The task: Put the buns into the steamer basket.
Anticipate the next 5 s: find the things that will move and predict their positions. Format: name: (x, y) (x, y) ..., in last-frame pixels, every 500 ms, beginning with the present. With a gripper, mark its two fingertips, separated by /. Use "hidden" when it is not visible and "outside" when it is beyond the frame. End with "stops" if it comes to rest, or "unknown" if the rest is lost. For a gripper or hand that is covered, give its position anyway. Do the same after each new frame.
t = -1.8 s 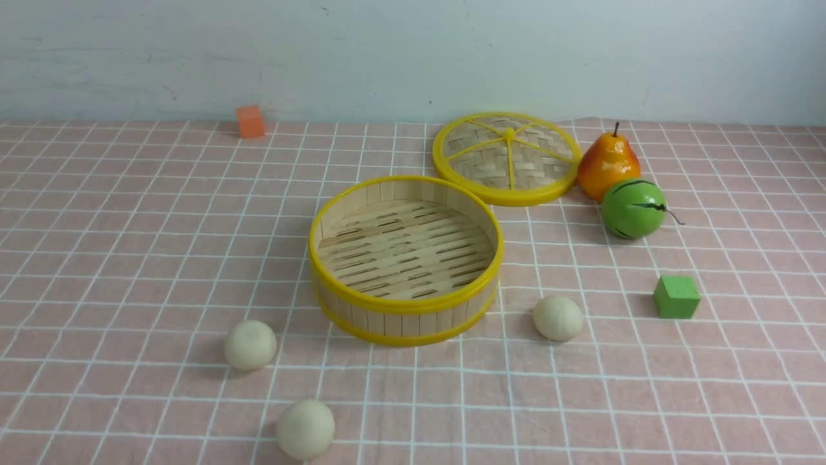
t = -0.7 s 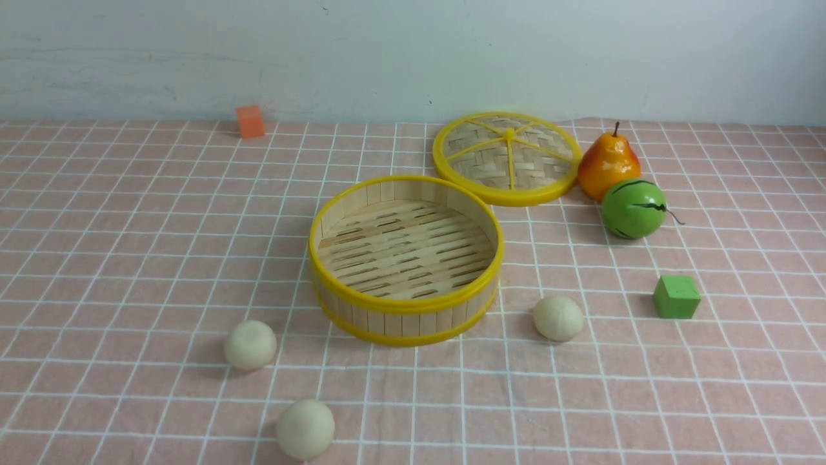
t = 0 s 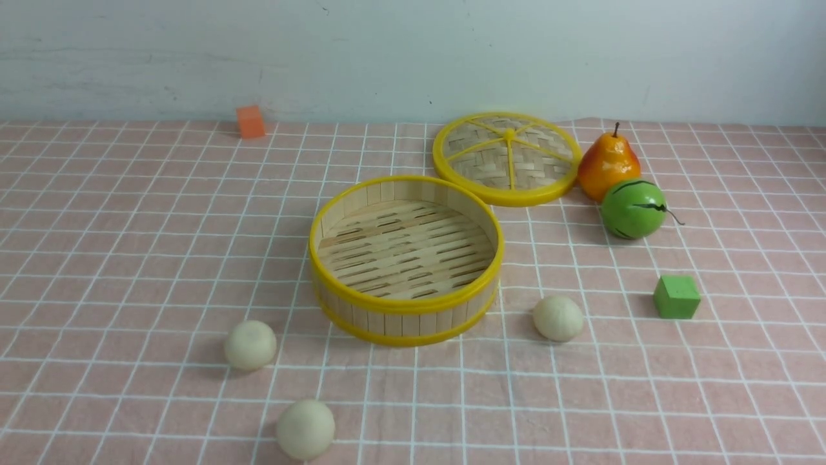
white bun: (250, 345) (250, 345) (250, 345) (250, 345) (250, 345) (250, 345) (250, 345) (249, 340) (248, 332) (368, 233) (358, 251)
robot's left gripper: outside outside outside outside outside (97, 349)/(97, 349) (207, 312)/(251, 322) (234, 348)/(288, 360) (260, 317)/(272, 320) (397, 215)/(400, 216) (351, 239)/(405, 251)
robot's right gripper: outside outside outside outside outside (767, 324)/(768, 323) (611, 455)/(612, 454) (686, 450)/(687, 448) (678, 428)/(682, 424) (677, 403)/(683, 397) (669, 395)/(677, 388)

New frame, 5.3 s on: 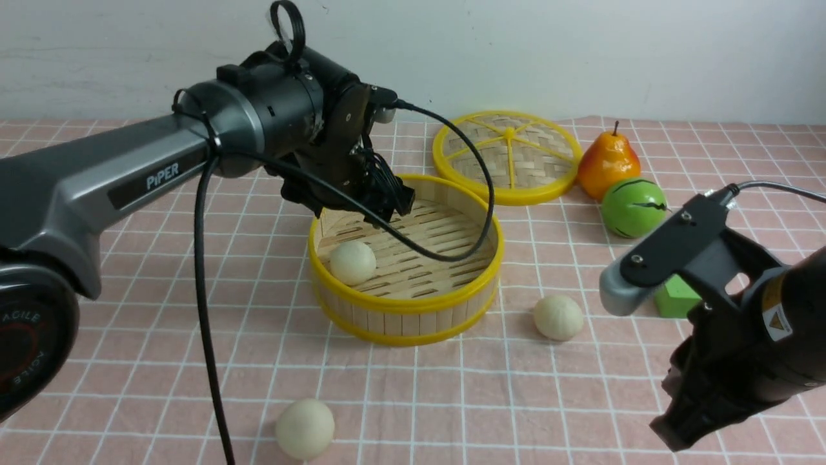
white bun: (352, 262) (355, 263) (352, 265) (399, 239) (381, 250) (364, 259) (352, 254) (339, 249) (334, 247) hidden (334, 247)
white bun: (305, 429) (305, 429) (305, 429) (305, 429) (305, 429) (305, 429) (305, 429) (305, 429) (305, 429) (299, 433) (281, 447)
robot's left gripper: (342, 202)/(396, 214) (354, 236)/(392, 245) (357, 257)/(387, 266) (414, 232)/(415, 232) (375, 258)/(394, 260) (337, 239)/(378, 245) (314, 217)/(352, 226) (295, 153)/(340, 157) (296, 341)/(343, 353) (343, 377)/(385, 391) (274, 413)/(317, 433)
robot's right gripper: (668, 395)/(677, 387) (659, 386)/(669, 377) (655, 384)/(667, 373) (649, 375)/(661, 364) (647, 374)/(661, 361) (646, 374)/(661, 360) (642, 371)/(658, 356) (657, 368)/(674, 352) (685, 338)/(706, 320) (673, 331)/(697, 313) (672, 332)/(698, 312)

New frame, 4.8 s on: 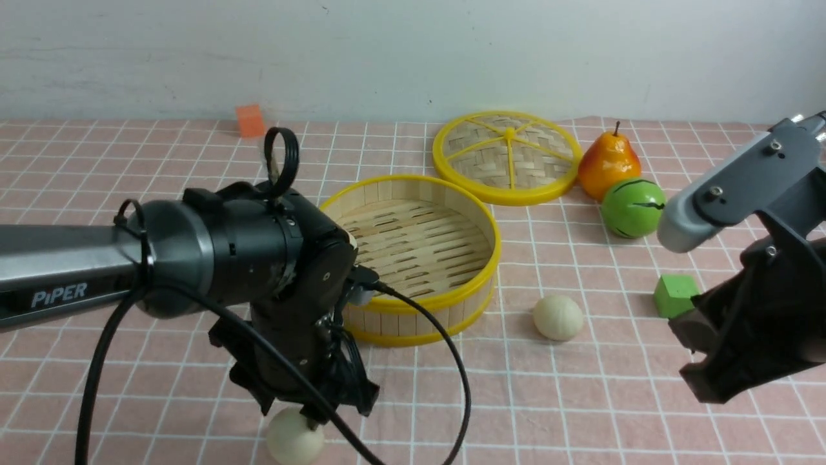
white bun: (294, 438) (262, 461) (254, 464) hidden hidden (355, 274) (376, 258) (391, 254) stops
robot's left gripper: (296, 396)/(339, 414) (251, 447)/outside (258, 414)/(307, 432) (265, 433)/(312, 451) outside (312, 398)/(313, 398) (384, 204)/(385, 204) (395, 248)/(430, 256) (370, 126)/(422, 137) outside outside
robot's right gripper: (673, 331)/(698, 312) (673, 333)/(699, 312) (673, 334)/(700, 313) (673, 333)/(699, 313) (672, 333)/(699, 312) (672, 332)/(699, 312) (667, 326)/(694, 305) (666, 305)/(692, 284) (695, 170)/(728, 155) (587, 241)/(614, 233) (540, 321)/(585, 309)

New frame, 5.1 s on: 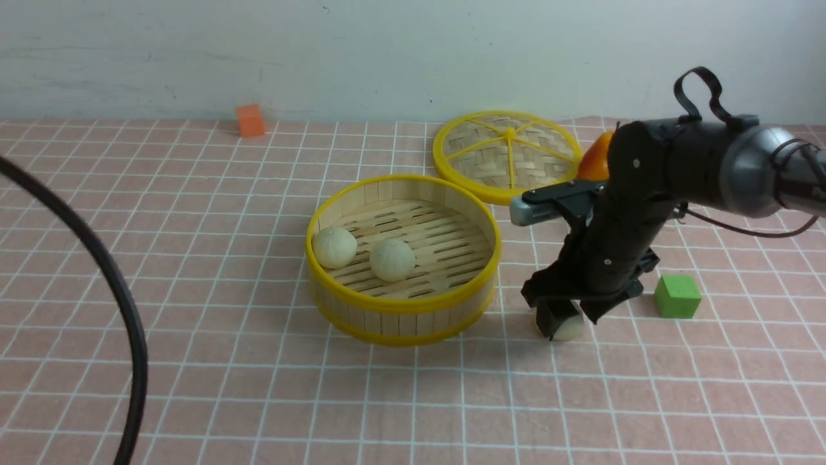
white bun: (561, 319) (514, 298) (459, 272) (437, 257) stops
robot's left gripper: outside outside outside (19, 384)/(21, 384) outside/(2, 448) outside outside stops
robot's right gripper: (539, 329)/(582, 317) (549, 282)/(552, 281) (434, 220)/(441, 218) (417, 259)/(464, 242) (503, 103)/(535, 92) (642, 178)/(642, 178) (817, 243)/(818, 243) (810, 332)/(810, 332) outside outside outside

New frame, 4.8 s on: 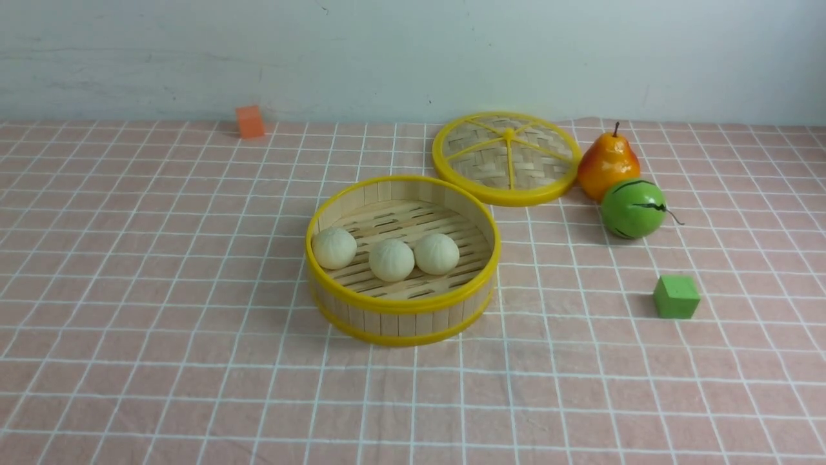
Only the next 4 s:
robot's left gripper: outside outside (18, 459)/(32, 464) outside outside stops

